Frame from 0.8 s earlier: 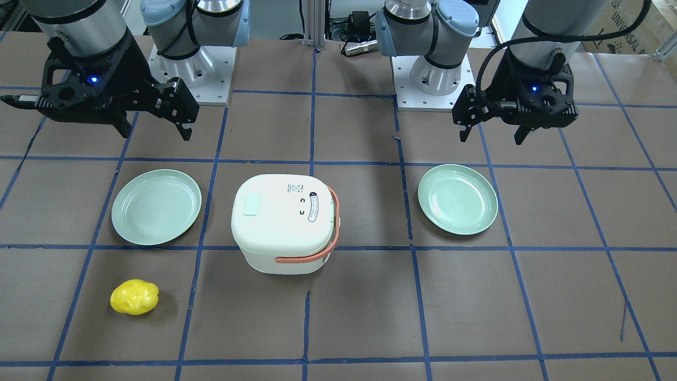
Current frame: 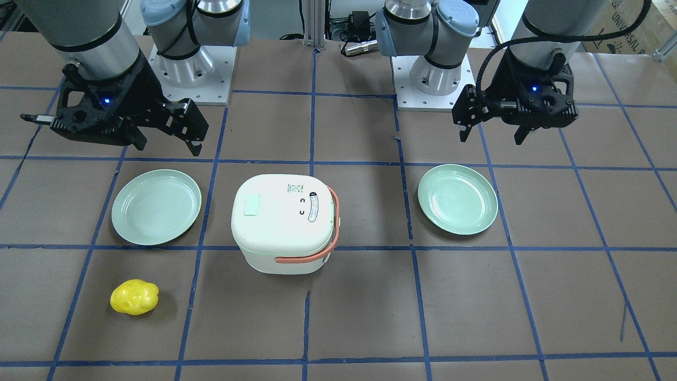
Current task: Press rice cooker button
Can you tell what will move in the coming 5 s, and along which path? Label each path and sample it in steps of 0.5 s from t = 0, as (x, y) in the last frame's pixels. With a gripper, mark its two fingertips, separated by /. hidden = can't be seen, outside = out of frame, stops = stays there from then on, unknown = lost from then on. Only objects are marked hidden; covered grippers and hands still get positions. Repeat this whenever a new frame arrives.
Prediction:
white rice cooker lid: (282, 214) (282, 214) (282, 214) (282, 214) (282, 214) (282, 214) (291, 207) (302, 198) (312, 189) (322, 189) (326, 188)
robot's right gripper: (198, 152)/(147, 147) (233, 174)/(197, 170) (232, 184)/(228, 183) (244, 190)/(243, 190) (247, 200)/(247, 200) (249, 206)/(248, 206) (249, 208)/(249, 208) (248, 204)/(245, 204) (229, 172)/(195, 170) (187, 141)/(128, 137) (186, 132)/(128, 128)

